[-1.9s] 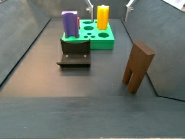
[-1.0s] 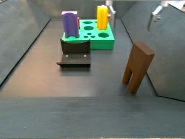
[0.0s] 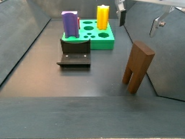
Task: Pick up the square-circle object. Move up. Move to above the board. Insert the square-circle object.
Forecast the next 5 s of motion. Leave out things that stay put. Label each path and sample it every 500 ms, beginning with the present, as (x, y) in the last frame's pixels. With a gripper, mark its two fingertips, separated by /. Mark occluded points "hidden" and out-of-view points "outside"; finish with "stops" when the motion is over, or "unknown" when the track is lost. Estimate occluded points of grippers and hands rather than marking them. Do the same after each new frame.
brown two-legged square-circle peg: (137, 66) (137, 66) (137, 66) (137, 66) (137, 66) (137, 66) (138, 66) (137, 65) (141, 56) (146, 44) (151, 33)
gripper: (123, 26)/(150, 35) (128, 28)/(151, 41) (137, 32)/(160, 48) (132, 38)/(153, 55) (132, 45)/(152, 63) (131, 50)/(150, 68) (135, 56)/(143, 64) (136, 55)/(144, 63) (135, 54)/(143, 61) (142, 40)/(151, 47) (148, 23)/(159, 30)

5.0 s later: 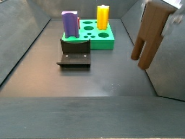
brown two-legged square-circle peg: (151, 33) (159, 15) (164, 5) (151, 2) (128, 1) hidden hidden hidden (101, 1) (103, 6) (102, 8)
gripper: (148, 23)/(159, 30) outside/(171, 2) outside outside outside outside outside outside outside outside outside

